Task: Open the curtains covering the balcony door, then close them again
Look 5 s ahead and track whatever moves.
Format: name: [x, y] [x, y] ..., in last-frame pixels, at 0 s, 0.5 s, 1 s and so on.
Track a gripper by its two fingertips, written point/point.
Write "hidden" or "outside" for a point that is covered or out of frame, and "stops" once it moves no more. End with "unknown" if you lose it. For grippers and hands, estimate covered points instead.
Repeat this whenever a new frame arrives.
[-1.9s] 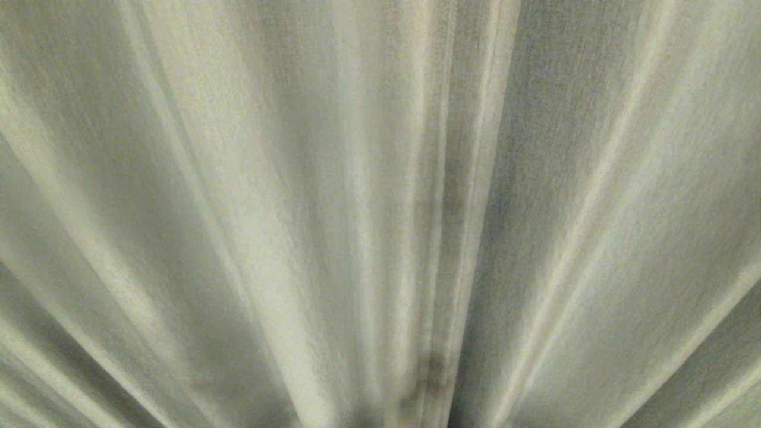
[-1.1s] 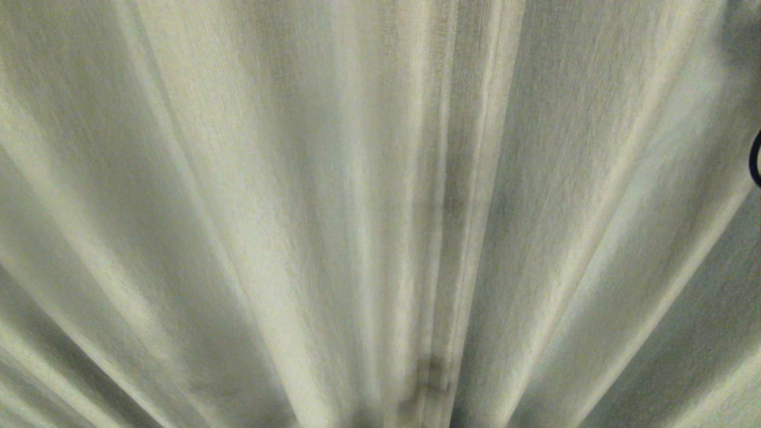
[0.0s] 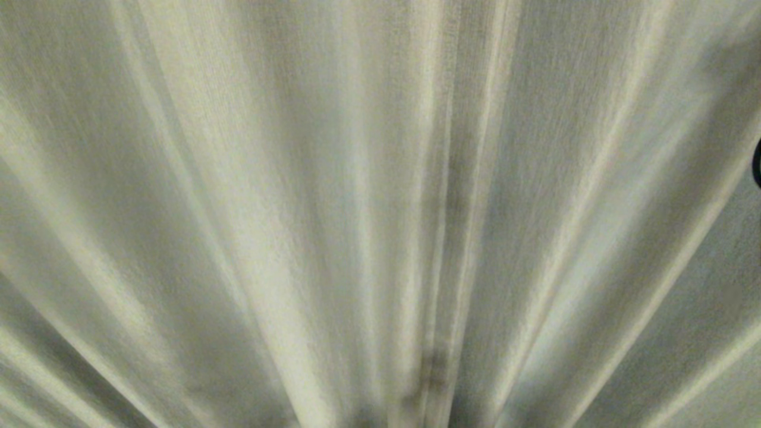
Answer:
beige blackout curtain: [234, 212] [234, 212] [234, 212] [234, 212] [235, 211] [236, 209] [223, 211] [188, 218] [134, 232] [97, 254] [80, 292]
beige blackout curtain: [622, 222] [621, 222] [621, 222] [620, 221] [619, 221] [623, 222] [637, 226] [648, 233] [660, 241] [678, 260] [687, 292]

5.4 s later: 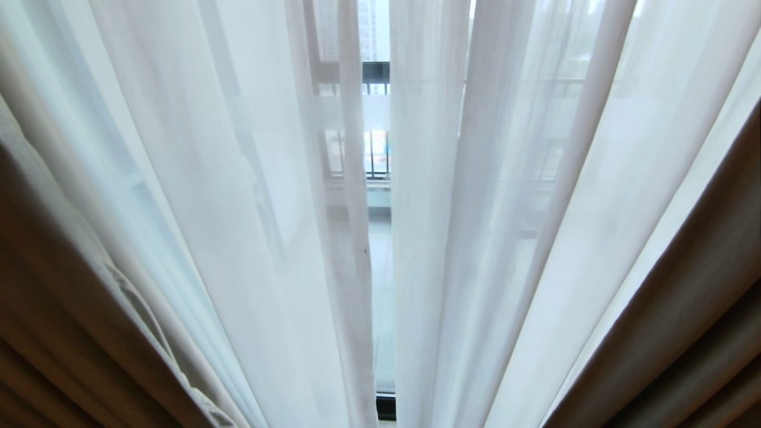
beige blackout curtain: [69, 326] [60, 353] [56, 366] [49, 379] [38, 392] [43, 387] [44, 383] [40, 388] [39, 391] [33, 398] [27, 406]
beige blackout curtain: [692, 319] [696, 342] [698, 354] [721, 388] [746, 415] [748, 417] [747, 416] [749, 418] hidden hidden hidden

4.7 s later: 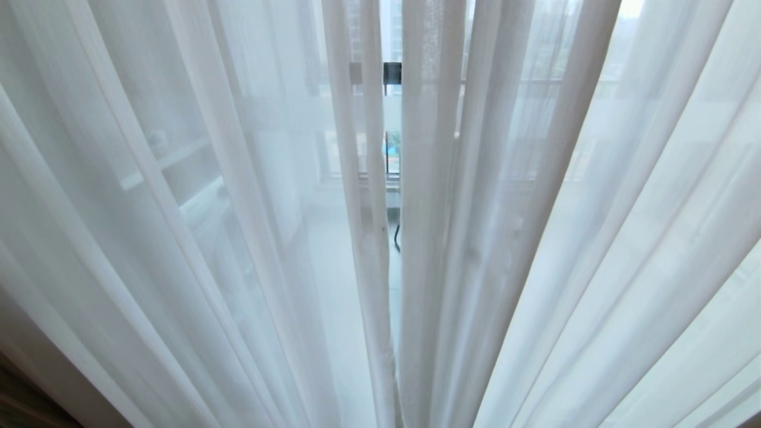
left gripper: outside outside outside outside outside outside outside [177, 52]/[177, 65] [256, 37]/[255, 50] [319, 25]/[317, 38] outside

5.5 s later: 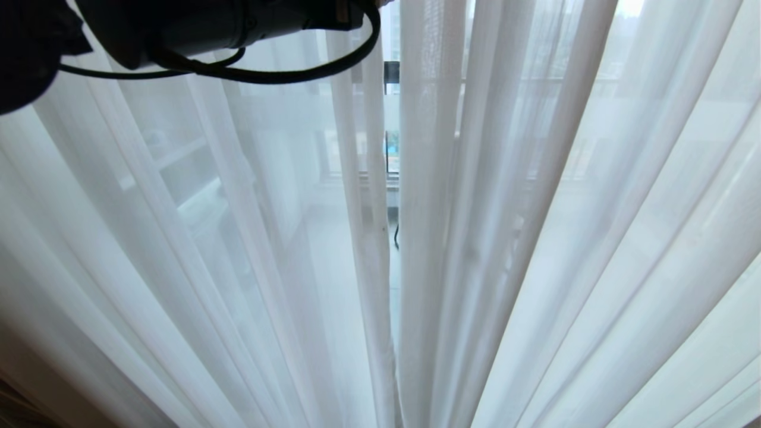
white sheer curtain: [199, 207] [198, 207] [197, 208] [194, 211] [186, 214] [172, 219] [154, 224] [145, 227] [140, 227] stops

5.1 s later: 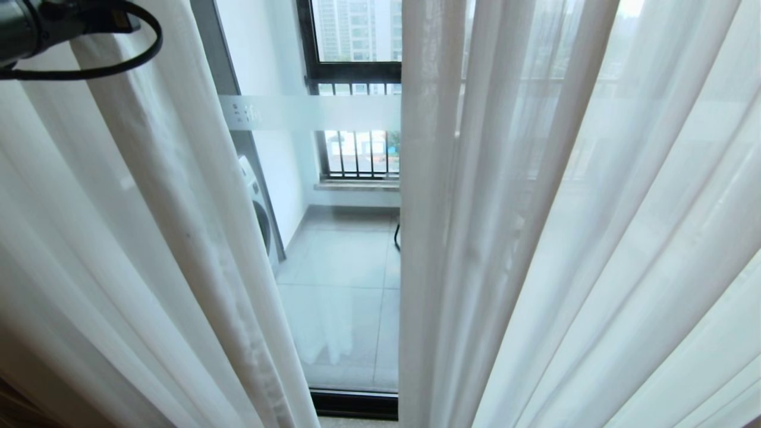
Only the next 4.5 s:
beige blackout curtain: [26, 404] [26, 404] [26, 404] [27, 403] [31, 401] [34, 398] [36, 394] [40, 390] [47, 381] [54, 371]
white sheer curtain: [136, 228] [137, 228] [139, 227] [140, 227] [144, 227] [147, 224] [150, 222] [154, 221] [158, 219] [164, 216]
white sheer curtain: [580, 214] [580, 214] [580, 214] [584, 214] [598, 218] [623, 230] [649, 241] [671, 256] [688, 283] [697, 314]

